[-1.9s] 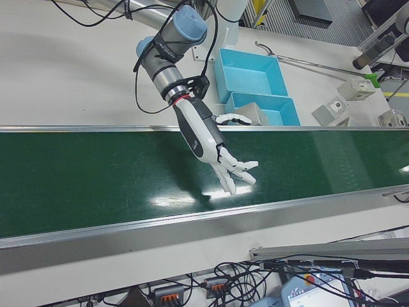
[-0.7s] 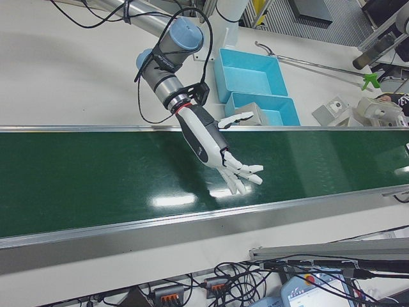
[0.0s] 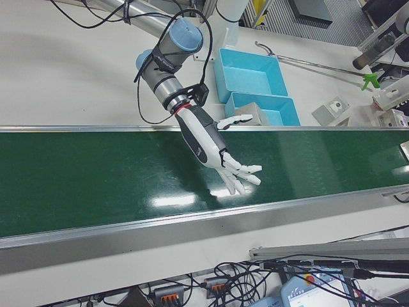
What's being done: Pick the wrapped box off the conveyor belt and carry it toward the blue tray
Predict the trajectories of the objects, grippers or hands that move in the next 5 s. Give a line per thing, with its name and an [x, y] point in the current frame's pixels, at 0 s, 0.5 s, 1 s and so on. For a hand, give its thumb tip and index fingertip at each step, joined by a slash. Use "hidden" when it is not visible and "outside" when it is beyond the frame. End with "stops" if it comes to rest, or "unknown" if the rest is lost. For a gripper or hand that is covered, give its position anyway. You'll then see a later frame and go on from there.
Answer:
large wrapped white box: [408, 149] [407, 148] [406, 148] [403, 147] [400, 147] [396, 146] [390, 146] [387, 146] [382, 146] [376, 146] [369, 147]
small white box: [393, 94] [390, 91] [387, 88] [369, 87] [351, 87] [334, 87] [367, 109] [361, 109] [372, 99] [387, 88] [375, 98]
human hand: [389, 102]/[386, 93] [382, 104]/[379, 94] [374, 106]/[373, 96] [368, 105]/[366, 93] [362, 104]/[359, 90] [355, 104]/[353, 87] [388, 111]/[378, 88] [378, 115]/[368, 99] [380, 109]/[373, 97] [385, 100]/[382, 91] [380, 107]/[377, 96]

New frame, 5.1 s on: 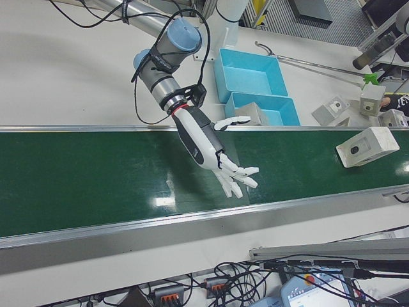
large wrapped white box: [367, 147] [359, 147] [351, 148] [344, 148] [337, 148] [328, 148] [319, 149] [310, 149] [301, 149] [291, 150] [280, 150]

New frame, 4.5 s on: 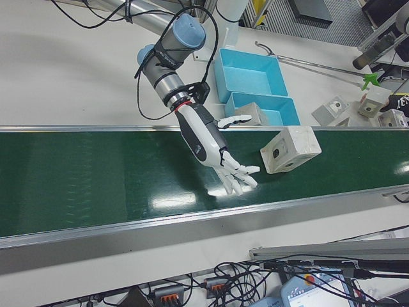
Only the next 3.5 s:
large wrapped white box: [291, 150] [280, 150] [270, 150] [258, 150] [249, 148] [252, 143] [281, 120] [316, 94]
white five-fingered robot hand: [252, 117]/[259, 169] [248, 121]/[255, 172] [244, 124]/[250, 176] [241, 126]/[249, 177] [239, 128]/[251, 175] [240, 128]/[256, 163] [268, 113]/[286, 139] [303, 93]/[322, 111]

